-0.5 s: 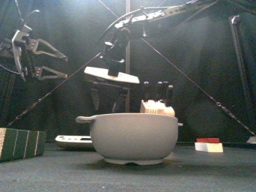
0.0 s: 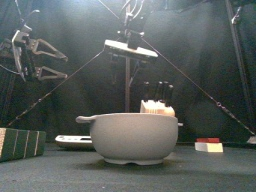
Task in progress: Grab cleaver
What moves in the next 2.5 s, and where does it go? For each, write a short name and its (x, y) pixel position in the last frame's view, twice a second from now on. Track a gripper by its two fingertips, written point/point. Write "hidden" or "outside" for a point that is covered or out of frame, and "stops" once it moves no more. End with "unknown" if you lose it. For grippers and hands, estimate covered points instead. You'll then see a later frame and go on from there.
right gripper: (114, 84)/(130, 86) (124, 80)/(141, 83) (132, 85)/(150, 87) (136, 87)/(153, 89) (137, 89)/(154, 90) (139, 90)/(154, 91)

